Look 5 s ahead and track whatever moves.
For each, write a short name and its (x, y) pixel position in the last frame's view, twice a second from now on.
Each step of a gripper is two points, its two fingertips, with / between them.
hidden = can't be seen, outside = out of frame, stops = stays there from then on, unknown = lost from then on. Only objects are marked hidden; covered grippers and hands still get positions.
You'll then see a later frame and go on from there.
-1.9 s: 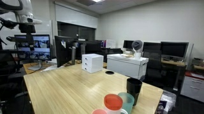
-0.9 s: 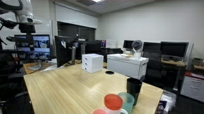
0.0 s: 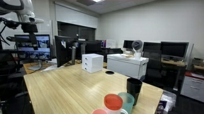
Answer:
gripper: (36, 50)/(35, 49) (52, 54)/(51, 52) (66, 59)/(65, 56) (77, 62)/(73, 58) (81, 64)/(76, 61) (81, 64)/(76, 61) (82, 65)/(78, 61) (100, 70)/(93, 66) (107, 72)/(99, 68) (112, 72)/(102, 68) (128, 74)/(116, 71)

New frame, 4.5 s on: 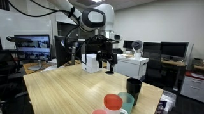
gripper: (111, 71)/(101, 68) (127, 74)/(115, 70) (136, 77)/(123, 73) (133, 80)/(122, 74) (128, 85)/(120, 78) (125, 88)/(118, 80) (120, 89)/(114, 81) (114, 96)/(110, 86) (110, 99)/(106, 89) (109, 100)/(106, 89) (112, 101)/(107, 90)

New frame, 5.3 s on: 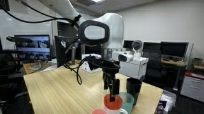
white mug with red rim: (113, 109) (113, 109) (113, 108) (114, 106) (116, 99) (120, 85) (126, 71) (132, 66) (134, 72) (133, 76) (127, 79)
tall black tumbler: (133, 91) (133, 91) (133, 91) (133, 91) (133, 91) (133, 91) (133, 91) (133, 91) (133, 91) (131, 90) (125, 89)
translucent teal cup: (125, 104) (125, 104) (126, 104) (128, 103) (130, 104) (133, 104) stops
gripper: (112, 101)/(106, 90) (111, 106)/(105, 94) (110, 105)/(107, 99) (110, 102)/(109, 101) (112, 96)/(112, 96) (116, 82)/(115, 81) (123, 68)/(123, 68) (130, 62)/(129, 62) (131, 70)/(131, 69) (131, 73)/(130, 73) (124, 76)/(124, 76)

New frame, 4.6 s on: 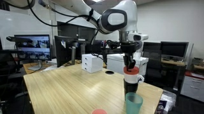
white mug with red rim: (132, 78) (125, 79) (120, 79) (116, 78) (111, 77) (107, 76) stops
tall black tumbler: (130, 90) (124, 89) (119, 88) (114, 87) (109, 87) (106, 86) stops
gripper: (129, 75)/(129, 74) (124, 76)/(123, 76) (119, 76)/(119, 75) (114, 75)/(114, 74) (109, 74)/(109, 74) (106, 74)/(106, 74) (104, 79)/(101, 76) (105, 77)/(101, 72) (106, 72)/(102, 68) (112, 62)/(107, 58) (132, 62)/(128, 57)

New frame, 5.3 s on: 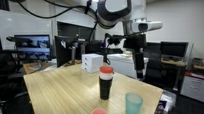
translucent teal cup: (134, 105) (134, 105) (134, 105) (134, 105) (134, 105) (134, 105) (134, 105) (134, 106) (135, 104) (137, 91) (134, 73)
gripper: (140, 78)/(137, 70) (140, 97)/(141, 86) (138, 105)/(140, 94) (136, 108)/(138, 97) (133, 110)/(136, 99) outside/(135, 103) outside/(134, 107) (133, 112)/(134, 110) (135, 106)/(135, 105) (136, 96)/(136, 95) (137, 72)/(137, 72)

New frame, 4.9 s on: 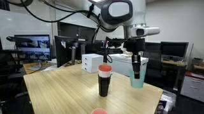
translucent teal cup: (137, 78) (126, 58) (116, 52) (111, 53) (107, 56) (103, 60) (104, 65) (105, 70) (105, 70) (105, 70) hidden
gripper: (137, 79)/(137, 79) (129, 56)/(129, 56) (117, 50)/(117, 50) (106, 53)/(106, 53) (103, 58)/(103, 58) (104, 59)/(104, 59) (106, 61)/(106, 61) (106, 66)/(106, 65) (111, 60)/(110, 57) (113, 66)/(113, 60) (108, 83)/(107, 73)

